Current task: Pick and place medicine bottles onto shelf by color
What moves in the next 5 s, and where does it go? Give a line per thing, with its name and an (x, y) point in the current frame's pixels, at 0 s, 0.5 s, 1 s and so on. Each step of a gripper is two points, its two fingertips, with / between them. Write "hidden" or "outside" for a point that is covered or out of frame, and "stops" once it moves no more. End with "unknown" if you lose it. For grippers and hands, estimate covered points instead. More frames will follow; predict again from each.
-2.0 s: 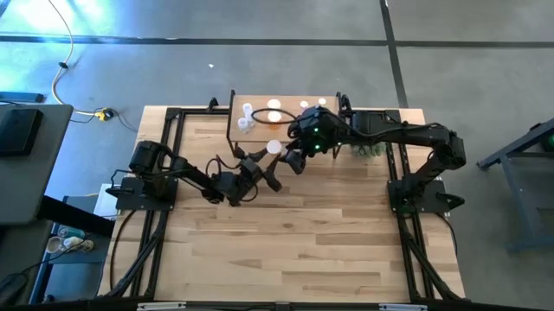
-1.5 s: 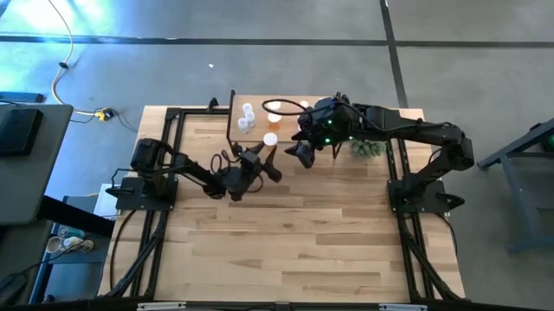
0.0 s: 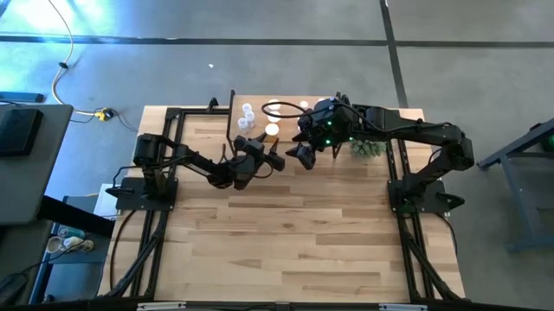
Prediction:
robot's left gripper: (268, 133)/(278, 138) (266, 132)/(279, 138) (265, 133)/(277, 139) (265, 137)/(278, 144) (268, 142)/(280, 150) (271, 137)/(283, 145) (270, 140)/(282, 148) (264, 151)/(273, 164) (263, 177)/(268, 191) (266, 174)/(266, 188) (260, 156)/(261, 170)
robot's right gripper: (287, 152)/(293, 141) (287, 154)/(292, 143) (287, 154)/(293, 143) (287, 155)/(293, 144) (287, 157)/(292, 146) (287, 157)/(292, 146) (287, 156)/(292, 145) (284, 135)/(291, 124) (289, 94)/(297, 84) (292, 61)/(301, 49) (280, 87)/(287, 75)

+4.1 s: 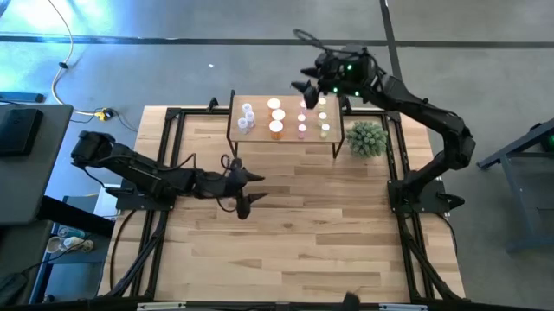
robot's left gripper: (264, 179)/(268, 193) (264, 172)/(264, 187) (259, 153)/(261, 166) stops
robot's right gripper: (291, 86)/(299, 75) (289, 62)/(298, 51) (278, 91)/(285, 79) (270, 105)/(275, 92) (269, 109)/(274, 97) (273, 105)/(278, 92) (278, 106)/(283, 93) (285, 109)/(291, 96) (286, 116)/(291, 103) (288, 111)/(293, 98) (294, 107)/(299, 93)

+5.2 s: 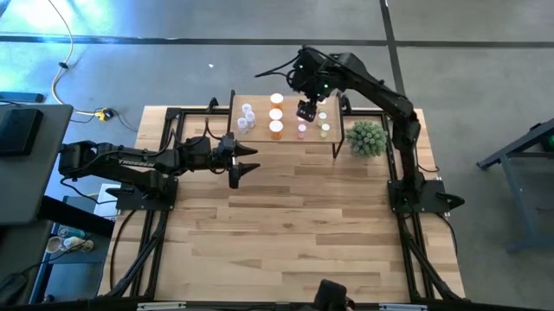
robot's right gripper: (300, 109)/(306, 96) (308, 110)/(314, 97) (310, 101)/(317, 88) (310, 105)/(317, 93) (307, 105)/(315, 93) (310, 101)/(318, 89) (316, 111)/(322, 98) (315, 116)/(321, 102) (313, 117)/(319, 104) (316, 116)/(322, 102) (319, 115)/(326, 101)

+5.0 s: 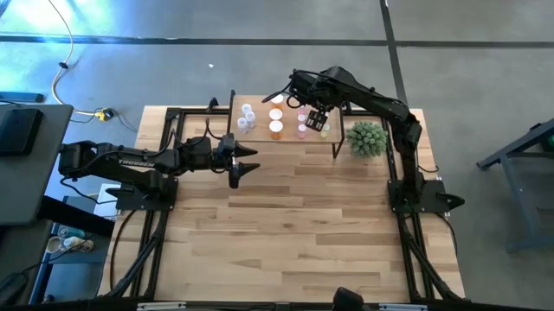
robot's left gripper: (258, 153)/(260, 165) (258, 153)/(260, 165) (258, 153)/(260, 165) (258, 153)/(260, 165) (257, 153)/(260, 165) (258, 153)/(260, 165) (243, 131)/(249, 143) (227, 95)/(238, 105) (240, 97)/(251, 105) (247, 104)/(258, 113) (248, 107)/(259, 116)
robot's right gripper: (319, 115)/(326, 101) (314, 118)/(321, 104) (314, 117)/(321, 103) (317, 118)/(323, 105) (319, 117)/(325, 104) (317, 119)/(323, 105) (313, 106)/(320, 91) (316, 90)/(326, 76) stops

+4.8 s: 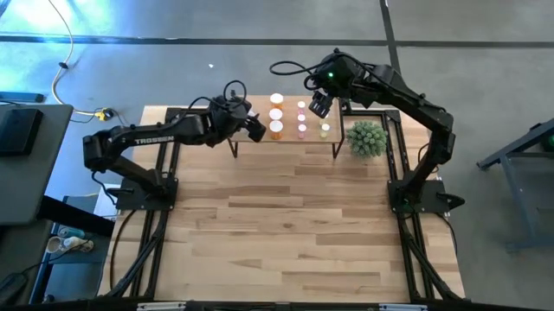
robot's left gripper: (247, 106)/(258, 115) (246, 109)/(257, 118) (241, 108)/(253, 116) (242, 107)/(253, 115) (246, 108)/(257, 117) (249, 111)/(260, 120) stops

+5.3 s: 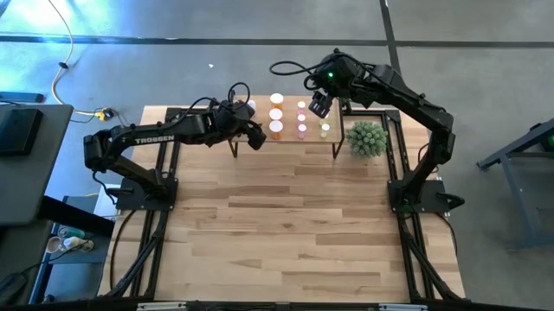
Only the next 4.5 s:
robot's left gripper: (251, 114)/(261, 124) (240, 98)/(251, 108) (211, 98)/(224, 107) (207, 108)/(219, 116) (214, 113)/(227, 120) (218, 115)/(231, 121) (222, 118)/(235, 124) (224, 115)/(236, 122) (232, 98)/(244, 107) (244, 97)/(254, 107)

